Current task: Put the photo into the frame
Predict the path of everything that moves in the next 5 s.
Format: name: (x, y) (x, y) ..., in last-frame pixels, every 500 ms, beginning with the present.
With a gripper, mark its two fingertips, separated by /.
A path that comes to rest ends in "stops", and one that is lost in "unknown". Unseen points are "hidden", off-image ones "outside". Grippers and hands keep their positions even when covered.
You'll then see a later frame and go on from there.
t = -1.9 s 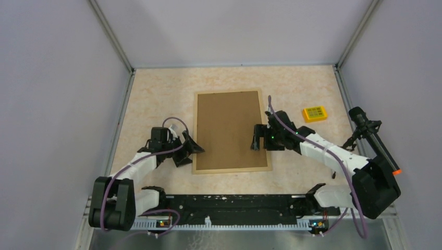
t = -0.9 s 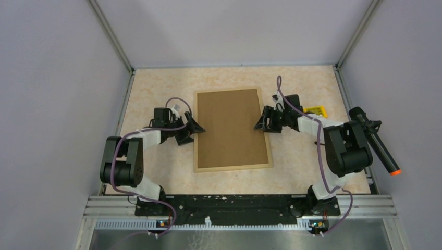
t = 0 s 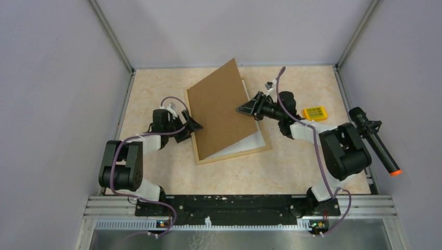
wooden picture frame: (226, 120) (229, 124) (233, 126) (233, 126) (233, 126) (231, 128) (229, 130) (231, 131) (238, 133) (241, 134) (242, 134)
brown backing board: (221, 112) (226, 119) (232, 125) (233, 126) (233, 126) (231, 128) (229, 130) (231, 131) (238, 133) (241, 134) (242, 134)
robot's left gripper: (193, 135)/(203, 127) (193, 136)/(204, 129) (194, 144)/(206, 137) (195, 139)/(207, 132) (197, 134)/(208, 127) (194, 134)/(206, 129) (194, 133)/(206, 129) (198, 131)/(210, 128) (203, 139)/(215, 136) (201, 147)/(213, 142) (203, 125)/(215, 118)
robot's right gripper: (235, 110)/(239, 112) (241, 135)/(254, 138) (251, 140)/(266, 141) (255, 128)/(266, 130) (254, 125)/(262, 128) (252, 130)/(259, 132) (253, 141)/(259, 141) (239, 140)/(245, 140) (241, 132)/(255, 131) (266, 131)/(279, 133) (267, 113)/(276, 116)

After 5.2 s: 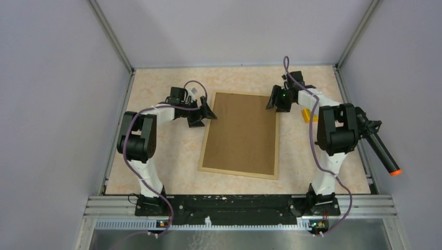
wooden picture frame: (242, 134) (242, 134) (243, 132) (244, 130) (244, 130) (244, 130) (244, 130) (237, 139) (232, 146) stops
brown backing board: (242, 134) (242, 134) (243, 132) (244, 130) (244, 130) (244, 130) (244, 130) (237, 139) (232, 146) stops
robot's left gripper: (204, 124)/(216, 118) (207, 123)/(218, 116) (208, 122)/(218, 116) (208, 122)/(218, 115) (208, 122)/(218, 115) (208, 122)/(218, 116) (208, 122)/(218, 117) (205, 129)/(215, 125) (196, 133)/(210, 129) (205, 117)/(216, 112) (206, 117)/(216, 112)
robot's right gripper: (267, 108)/(275, 111) (266, 107)/(276, 109) (265, 104)/(274, 107) (262, 104)/(272, 104) (260, 105)/(272, 104) (249, 114)/(263, 111) (269, 120)/(284, 122) (265, 136)/(275, 137) (270, 128)/(283, 132) (269, 124)/(275, 127) (268, 120)/(274, 123)

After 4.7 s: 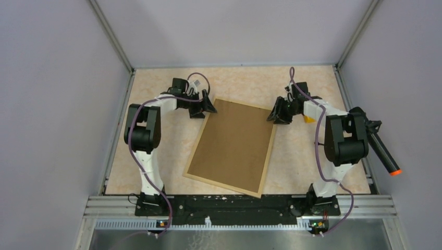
robot's left gripper: (206, 117)/(216, 112) (206, 117)/(216, 112) (207, 116)/(217, 111) (209, 117)/(219, 112) (208, 117)/(219, 112) (204, 118)/(216, 113) (223, 130)/(231, 129) (252, 157)/(254, 157) stops
robot's right gripper: (268, 120)/(274, 122) (267, 119)/(273, 122) (256, 117)/(263, 120) (263, 126)/(271, 127) (264, 129)/(272, 130) (260, 124)/(270, 125) (266, 134)/(274, 135) (272, 151)/(275, 151) stops

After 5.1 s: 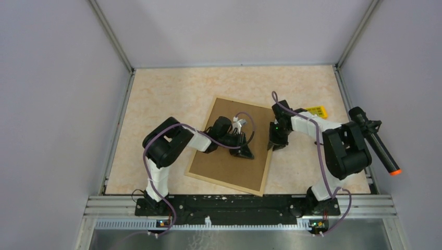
robot's right gripper: (269, 150)/(273, 151) (258, 127)/(271, 128) (275, 142)/(283, 144) (269, 147)/(274, 149) (269, 148)/(273, 149) (269, 149)/(274, 150) (263, 146)/(272, 148) (271, 150)/(276, 151) stops

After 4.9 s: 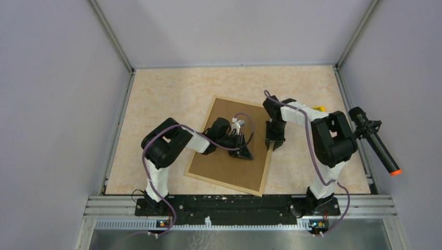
wooden picture frame: (232, 145) (232, 145) (232, 145) (229, 140) (227, 138) (227, 138) (227, 138) (227, 138) (227, 138) (225, 136) (224, 135)
brown backing board: (232, 145) (232, 145) (232, 145) (229, 140) (227, 138) (227, 138) (227, 138) (227, 138) (227, 138) (225, 136) (224, 135)
robot's left gripper: (252, 158)/(253, 158) (251, 159)/(253, 158) (246, 159)/(250, 159) (241, 165)/(245, 165) (243, 165)/(247, 165) (244, 165)/(247, 165) (244, 165)/(247, 165) (243, 166)/(247, 165) (243, 166)/(246, 166) (242, 167)/(246, 167) (240, 169)/(244, 169)
robot's right gripper: (269, 150)/(273, 151) (262, 140)/(273, 140) (269, 145)/(275, 146) (260, 121)/(269, 122) (269, 155)/(277, 156) (262, 159)/(267, 160) (261, 161)/(265, 162) (260, 159)/(264, 160) (260, 160)/(264, 161) (260, 157)/(267, 156) (258, 134)/(268, 135)

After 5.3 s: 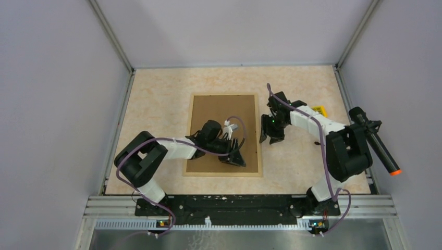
wooden picture frame: (224, 135) (224, 135) (220, 144) (220, 144) (220, 144) (220, 144) (220, 144) (220, 144) (222, 142) (222, 136) (214, 131)
brown backing board: (224, 135) (224, 135) (220, 144) (220, 144) (220, 144) (220, 144) (220, 144) (220, 144) (222, 142) (222, 136) (214, 131)
robot's left gripper: (241, 164)/(246, 164) (238, 155)/(245, 156) (240, 130)/(246, 128) (247, 129)/(252, 126) (247, 128)/(252, 124) (243, 128)/(250, 124) (210, 166)/(221, 159) (199, 184)/(211, 168) (199, 184)/(212, 169) (176, 149)/(193, 141) (175, 124)/(192, 121)
robot's right gripper: (261, 142)/(269, 143) (255, 133)/(259, 133) (256, 147)/(261, 149) (262, 121)/(266, 123) (259, 121)/(264, 123) (258, 119)/(263, 120) (257, 117)/(267, 117) (248, 102)/(258, 102) (250, 105)/(257, 106) (264, 126)/(269, 128) (259, 152)/(266, 153)

